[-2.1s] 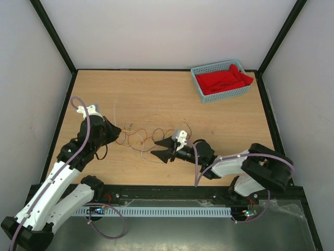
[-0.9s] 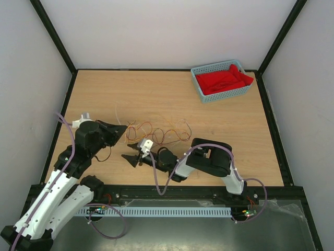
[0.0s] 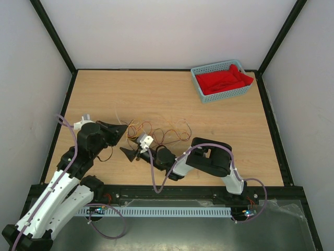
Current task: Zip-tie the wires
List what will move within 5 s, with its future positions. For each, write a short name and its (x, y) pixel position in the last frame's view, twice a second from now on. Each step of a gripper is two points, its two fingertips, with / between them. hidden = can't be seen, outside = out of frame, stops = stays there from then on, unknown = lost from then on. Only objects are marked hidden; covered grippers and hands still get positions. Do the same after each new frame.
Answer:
bundle of thin colored wires: (156, 133) (156, 133) (156, 133) (156, 133) (156, 134) (157, 140) (158, 144) stops
white zip tie: (120, 121) (119, 121) (119, 120) (120, 117) (128, 112) (144, 118) (154, 123) (156, 120) (156, 116) (155, 110) (153, 111)
robot's left gripper: (127, 127)/(127, 126) (127, 128)/(128, 128) (126, 127)/(126, 127) (126, 125)/(126, 125) (130, 125)/(131, 125) (141, 136)/(141, 136) (144, 137)/(145, 138) (147, 135)/(148, 135) (149, 134)/(150, 135) (150, 132)/(150, 132) (149, 134)/(151, 135)
robot's right gripper: (120, 147)/(127, 138) (119, 143)/(124, 137) (125, 144)/(125, 144) (128, 150)/(129, 149) (147, 166)/(151, 155) (155, 130)/(165, 121) (151, 126)/(163, 122) (145, 130)/(155, 126) (147, 126)/(147, 126) (151, 120)/(151, 120) (150, 122)/(150, 122)

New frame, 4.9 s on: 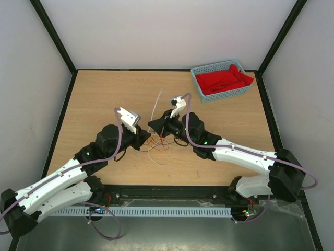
white zip tie: (153, 111) (153, 110) (153, 110) (153, 110) (153, 109) (153, 109) (154, 109) (154, 106) (153, 103) stops
robot's left gripper: (150, 134)/(151, 134) (146, 131)/(152, 136) (146, 128)/(151, 132) (148, 128)/(151, 130) (149, 126)/(151, 128) (151, 127)/(151, 128) (151, 129)/(152, 130) (151, 131)/(153, 132) (144, 132)/(153, 138) (146, 125)/(151, 129) (147, 122)/(151, 125)
robot's right gripper: (150, 122)/(150, 122) (147, 122)/(147, 122) (147, 122)/(147, 122) (147, 122)/(147, 122) (148, 122)/(148, 122) (149, 121)/(149, 121) (149, 120)/(149, 120) (149, 119)/(149, 119) (148, 114)/(148, 114) stops

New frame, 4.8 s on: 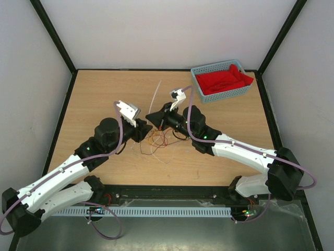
bundle of thin colored wires: (160, 139) (159, 139) (159, 139) (158, 140) (158, 140) (158, 141) (159, 141) (159, 141) (156, 141) (154, 141) (152, 140)
white zip tie: (152, 102) (152, 102) (151, 103) (150, 104) (149, 106) (150, 107) (150, 107) (148, 107) (136, 111) (124, 114) (117, 116)
robot's left gripper: (147, 122)/(152, 125) (149, 121)/(152, 124) (148, 120)/(150, 121) (150, 124)/(151, 124) (151, 126)/(151, 127) (153, 127)/(154, 127) (155, 129)/(156, 129) (152, 129)/(152, 129) (131, 132)/(132, 132) (123, 131)/(123, 131) (124, 132)/(125, 132)
robot's right gripper: (147, 115)/(147, 115) (147, 115)/(147, 115) (146, 115)/(146, 115) (146, 117)/(146, 117) (146, 118)/(146, 118) (148, 119)/(148, 119) (149, 118)/(149, 118) (148, 118)/(148, 118) (159, 107)/(171, 98) (153, 139)/(160, 123) (129, 149)/(134, 131)

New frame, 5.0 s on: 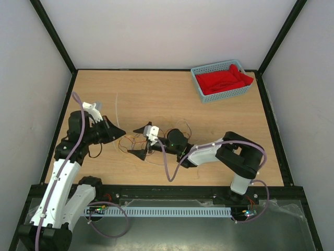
bundle of thin colored wires: (152, 140) (152, 136) (146, 128) (147, 130) (149, 133) (153, 134) (158, 134) stops
white zip tie: (117, 116) (114, 113) (111, 113) (112, 117) (113, 120) (113, 125) (115, 119) stops
robot's left gripper: (124, 132)/(125, 132) (123, 132)/(123, 132) (122, 135)/(122, 135) (117, 132)/(117, 132) (116, 134)/(117, 134) (115, 135)/(115, 135) (115, 129)/(122, 127) (100, 119)/(116, 113) (89, 128)/(106, 122) (84, 138)/(101, 130) (90, 136)/(107, 131)
robot's right gripper: (128, 149)/(133, 131) (132, 129)/(145, 118) (165, 108)/(181, 104) (190, 103)/(206, 101) (180, 115)/(195, 108) (178, 127)/(190, 118) (180, 127)/(192, 117) (190, 116)/(205, 109) (209, 122)/(225, 121) (214, 122)/(230, 122) (214, 121)/(231, 121)

